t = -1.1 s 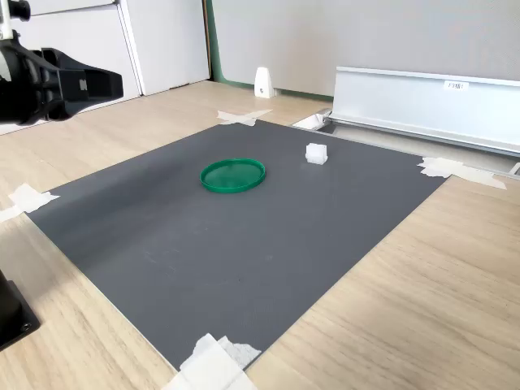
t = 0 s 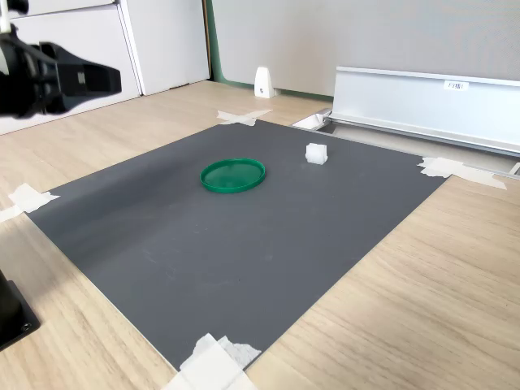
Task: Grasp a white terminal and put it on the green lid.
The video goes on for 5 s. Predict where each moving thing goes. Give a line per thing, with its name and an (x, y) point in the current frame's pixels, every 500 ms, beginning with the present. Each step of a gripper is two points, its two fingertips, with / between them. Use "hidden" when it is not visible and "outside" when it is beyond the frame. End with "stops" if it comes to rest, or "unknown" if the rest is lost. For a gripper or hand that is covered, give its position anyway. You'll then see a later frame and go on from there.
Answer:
white terminal block: (316, 154) (316, 154) (316, 154) (316, 154) (316, 154) (316, 154) (316, 154) (316, 154) (310, 146) (297, 127) (259, 98)
black robot gripper: (119, 79)/(121, 82) outside outside (176, 8)/(230, 7) (219, 38)/(273, 38) (273, 75)/(326, 76) (286, 114)/(337, 117) (292, 150)/(340, 154) (292, 152)/(328, 155) (284, 137)/(309, 138) (246, 111)/(274, 109)

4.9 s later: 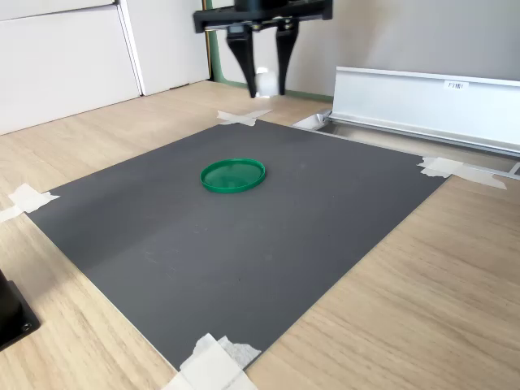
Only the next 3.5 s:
white terminal block: (267, 85) (227, 153) (231, 164) (235, 167) stops
black robot gripper: (253, 97)/(282, 95) (214, 166)/(242, 163) (219, 177)/(245, 173) (222, 180)/(251, 175) outside outside outside (150, 80)/(154, 84)

